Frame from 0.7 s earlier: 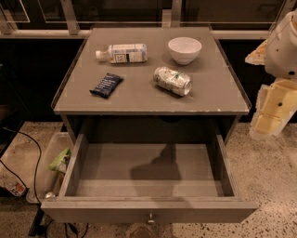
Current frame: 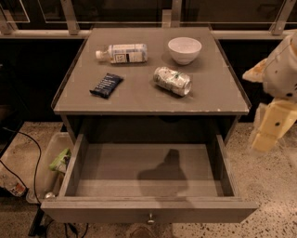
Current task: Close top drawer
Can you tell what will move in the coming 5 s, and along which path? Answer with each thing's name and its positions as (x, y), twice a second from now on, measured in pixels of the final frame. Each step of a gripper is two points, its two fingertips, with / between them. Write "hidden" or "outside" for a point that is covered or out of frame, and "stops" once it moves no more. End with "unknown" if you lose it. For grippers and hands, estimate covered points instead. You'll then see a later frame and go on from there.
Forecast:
robot gripper with yellow fingers: (243, 77)/(253, 151) (237, 116)/(243, 158) (231, 155)/(232, 165) (231, 159)/(230, 169) (221, 180)/(221, 186) (210, 195)/(210, 200) (204, 202)/(204, 207) (200, 218)/(202, 225) (196, 222)/(197, 230) (192, 220)/(194, 228) (192, 219)/(193, 227)

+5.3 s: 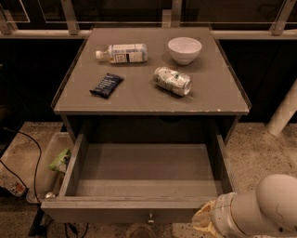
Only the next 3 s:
gray wooden top drawer: (149, 173) (149, 172) (150, 161) (150, 149) (150, 142) (151, 138) (151, 133)
robot gripper with yellow fingers: (192, 219)/(194, 227) (192, 214)/(192, 235) (194, 196)/(198, 236) (187, 175)/(186, 193) (186, 163)/(183, 173) (187, 156)/(184, 166) (188, 148)/(185, 159)

